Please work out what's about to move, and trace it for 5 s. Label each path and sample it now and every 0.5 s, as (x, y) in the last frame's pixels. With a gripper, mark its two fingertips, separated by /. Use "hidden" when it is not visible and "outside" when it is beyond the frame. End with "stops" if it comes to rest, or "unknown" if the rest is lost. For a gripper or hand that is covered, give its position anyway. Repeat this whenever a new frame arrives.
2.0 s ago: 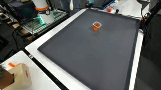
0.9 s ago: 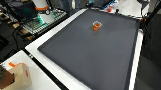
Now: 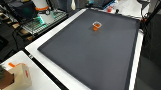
cream plastic spoon: (73, 3) (73, 3) (73, 3) (73, 3) (77, 4) (88, 7) (94, 11) (96, 16) (96, 20) (95, 23) (96, 23)
gripper: outside outside outside outside outside outside (92, 7)/(93, 6) (95, 13)/(95, 12) (93, 18)/(94, 17) (92, 21)/(93, 20) (93, 22)/(94, 20)

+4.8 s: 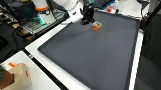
cream plastic spoon: (95, 24) (97, 21) (99, 18) (100, 15) (100, 15) (100, 14) (101, 13) (100, 12) (100, 13) (102, 17) (103, 21)
gripper: (92, 22)/(93, 21) (94, 20)/(95, 18) (97, 17)/(97, 16) (99, 13)/(100, 11) (99, 12)/(100, 11) (101, 9)/(102, 8) (102, 7)/(102, 6) (101, 7)/(102, 6) (102, 6)/(102, 6) (104, 9)/(105, 10) (105, 14)/(106, 15)

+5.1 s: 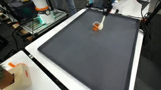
cream plastic spoon: (102, 22) (101, 24) (101, 26) (100, 27) (100, 28) (101, 25) (103, 21) (105, 12) (106, 5) (104, 3) (104, 3)
gripper: (105, 15)/(106, 16) (104, 18)/(104, 18) (104, 19)/(104, 20) (103, 21)/(103, 21) (104, 21)/(104, 22) (104, 20)/(104, 20) (106, 14)/(106, 15) (108, 5)/(108, 5) outside outside outside

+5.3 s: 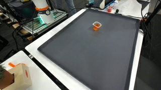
cream plastic spoon: (103, 3) (103, 8) (102, 13) (101, 18) (99, 21) (97, 22) (97, 23) (97, 23) (97, 24) stops
gripper: outside (104, 1)/(105, 0) (103, 9)/(104, 8) (101, 16)/(102, 14) (99, 18)/(100, 17) (97, 20)/(98, 19) (97, 20)/(98, 19) (97, 21)/(98, 20) (96, 22)/(97, 21) (96, 23)/(97, 22) (94, 23)/(95, 22)

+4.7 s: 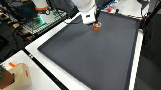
cream plastic spoon: (96, 24) (96, 24) (96, 24) (96, 24) (96, 24) (95, 24) (96, 24) (96, 24) (95, 22) (96, 20) (98, 15)
orange jelly piece: (97, 26) (97, 26) (97, 26) (97, 26) (97, 25) (97, 25) (97, 24) (97, 24) (97, 22) (98, 20) (100, 15)
gripper: (95, 23)/(96, 22) (94, 23)/(95, 22) (94, 24)/(95, 23) (94, 24)/(95, 23) (94, 25)/(95, 24) (93, 24)/(94, 23) (93, 24)/(94, 23) (93, 24)/(94, 23) (93, 23)/(93, 22) (93, 22)/(93, 21) (94, 18)/(94, 16)

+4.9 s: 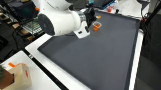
cream plastic spoon: (97, 17) (100, 9) (101, 11) (102, 13) (102, 15) (99, 21) (98, 22) (98, 22) (97, 23) (95, 19) (94, 19)
orange jelly piece: (99, 17) (103, 9) (104, 12) (104, 16) (104, 22) (99, 34) (98, 39) stops
gripper: (93, 19)/(94, 18) (96, 11)/(96, 9) (100, 1)/outside (101, 5)/(102, 3) (100, 14)/(101, 12) (99, 17)/(100, 16) (99, 17)/(100, 16) (99, 17)/(100, 16) (99, 17)/(100, 16) (99, 11)/(100, 11) (98, 12)/(99, 13)

